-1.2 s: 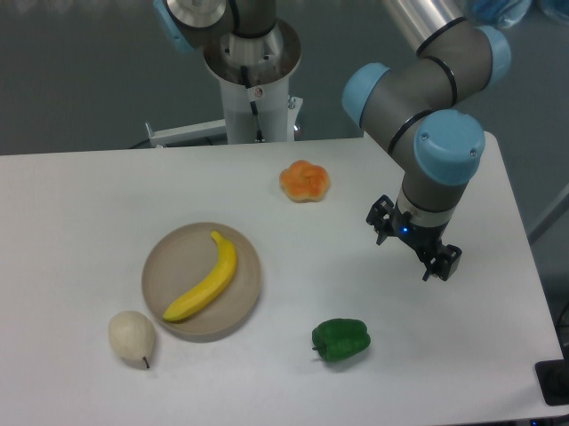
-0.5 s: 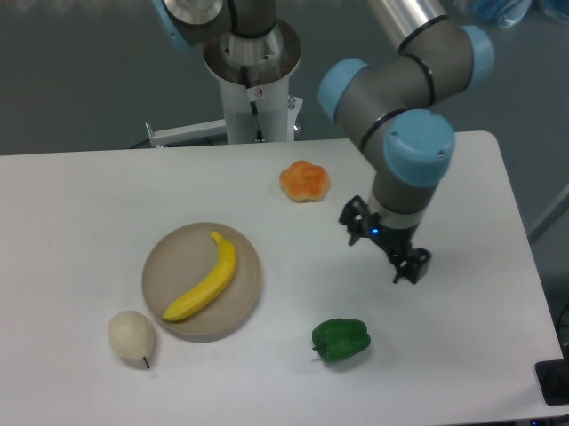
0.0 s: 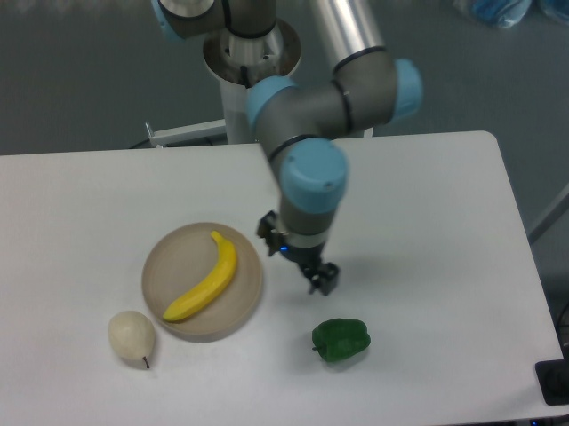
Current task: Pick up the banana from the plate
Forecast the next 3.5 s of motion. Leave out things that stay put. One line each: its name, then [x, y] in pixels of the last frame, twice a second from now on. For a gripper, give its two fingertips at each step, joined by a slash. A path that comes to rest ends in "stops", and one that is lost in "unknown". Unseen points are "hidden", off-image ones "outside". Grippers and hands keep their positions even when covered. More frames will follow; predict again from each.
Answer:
yellow banana: [210, 281] [210, 281] [210, 281] [216, 283] [222, 284] [269, 272] [357, 242] [401, 220]
gripper: [312, 287]/[274, 253] [249, 289]/[209, 260] [227, 303]/[189, 277] [221, 303]/[190, 282] [208, 294]/[208, 294] [262, 280]/[262, 280] [374, 243]/[374, 243] [409, 227]/[409, 226]

